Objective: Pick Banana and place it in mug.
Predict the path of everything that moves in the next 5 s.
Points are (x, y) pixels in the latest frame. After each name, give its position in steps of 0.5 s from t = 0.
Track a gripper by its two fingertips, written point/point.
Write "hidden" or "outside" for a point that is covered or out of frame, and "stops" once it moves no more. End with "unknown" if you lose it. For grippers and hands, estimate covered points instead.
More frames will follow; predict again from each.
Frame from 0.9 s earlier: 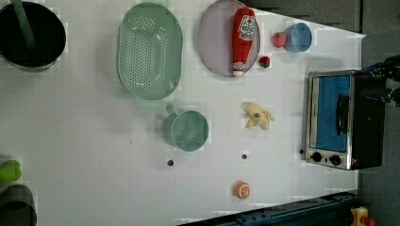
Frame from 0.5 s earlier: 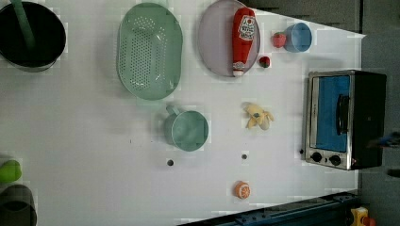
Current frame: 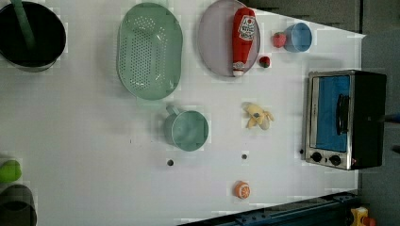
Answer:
yellow peeled toy banana: (258, 116) (258, 116) (258, 116) (258, 116) (255, 110) (259, 104) (263, 101) (265, 97) stops
black robot gripper: (373, 120)/(392, 149) (288, 119)/(306, 138) (267, 117)/(286, 133) (252, 119)/(270, 133) (246, 118)/(256, 126) (251, 115)/(258, 120) (285, 114)/(292, 120) (329, 115)/(336, 121) (304, 129)/(315, 135) (251, 140)/(263, 148) (205, 141)/(216, 149)

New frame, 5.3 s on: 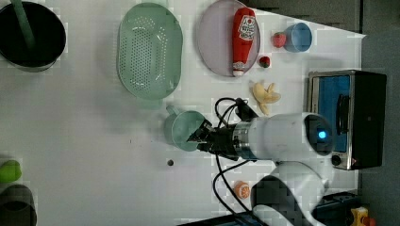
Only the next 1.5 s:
black robot gripper: (187, 140)/(197, 147) (184, 139)/(196, 148) (190, 123)/(210, 144) (223, 114)/(244, 139)

